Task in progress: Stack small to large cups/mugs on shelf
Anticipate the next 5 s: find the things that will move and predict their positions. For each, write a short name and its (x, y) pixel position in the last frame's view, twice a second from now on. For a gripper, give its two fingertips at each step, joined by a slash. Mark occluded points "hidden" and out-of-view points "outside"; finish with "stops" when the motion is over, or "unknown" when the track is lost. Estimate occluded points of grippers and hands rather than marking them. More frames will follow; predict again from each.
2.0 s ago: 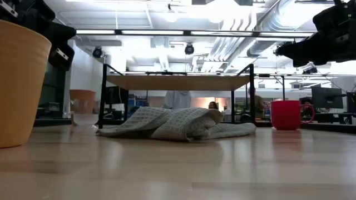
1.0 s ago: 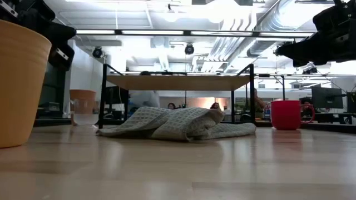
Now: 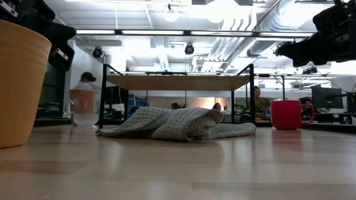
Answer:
robot's left gripper: (74, 32)/(74, 31) (74, 32)/(74, 32) (74, 32)/(74, 31) (74, 32)/(74, 31) (74, 32)/(74, 32) (74, 32)/(74, 31) outside outside outside (101, 10)/(101, 10) (87, 49)/(93, 50)
robot's right gripper: (277, 52)/(277, 52) (277, 52)/(277, 52) (277, 44)/(277, 44) outside outside outside outside outside stops

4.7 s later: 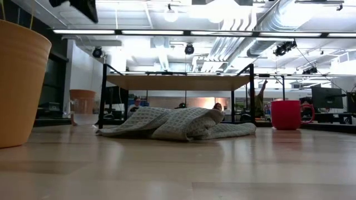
robot's left gripper: (96, 26)/(96, 26) (89, 54)/(99, 55) (85, 76)/(95, 79) (89, 81)/(100, 82) (85, 81)/(96, 83) (87, 83)/(99, 85) (87, 88)/(99, 90) (90, 91)/(95, 92) (89, 92)/(93, 92) stops

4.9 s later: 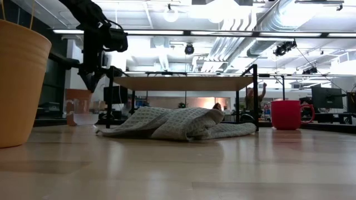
small terracotta cup: (78, 107) (84, 99) (93, 88) (116, 65) (138, 43) (144, 55) (141, 61) (139, 65) stops
robot's left gripper: (91, 92)/(91, 92) (95, 81)/(95, 81) (101, 67)/(101, 67) (114, 34)/(114, 34) (145, 19)/(145, 19) (149, 40)/(149, 40) (149, 44)/(149, 44) (147, 51)/(147, 51) (147, 52)/(149, 51) (146, 48)/(152, 47) (147, 13)/(155, 8)

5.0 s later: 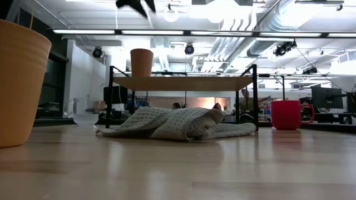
robot's left gripper: (147, 13)/(155, 8) outside outside outside outside outside (90, 12)/outside (49, 39)/(23, 24) (41, 63)/(16, 52) (41, 72)/(16, 64) (39, 71)/(22, 65)

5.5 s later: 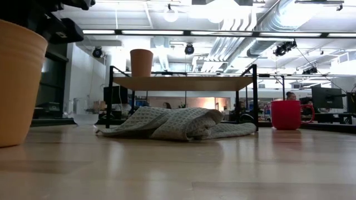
large orange cup: (10, 83) (12, 80) (100, 1) hidden hidden hidden hidden (150, 12) (137, 40) (129, 57) (131, 58)
robot's left gripper: (31, 68)/(31, 67) (33, 59)/(33, 59) outside outside outside outside outside (134, 17)/(134, 17) (127, 45)/(127, 45) (120, 48)/(120, 48) (121, 48)/(122, 47)

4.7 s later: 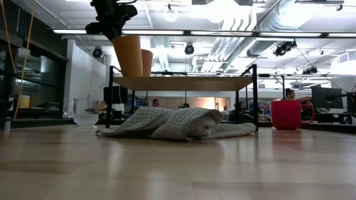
robot's left gripper: (120, 48)/(120, 48) (122, 48)/(125, 47) (123, 47)/(129, 45) (122, 42)/(130, 37) (130, 3)/outside outside outside outside stops
robot's right gripper: outside outside outside outside outside outside outside outside outside outside/(275, 5) outside

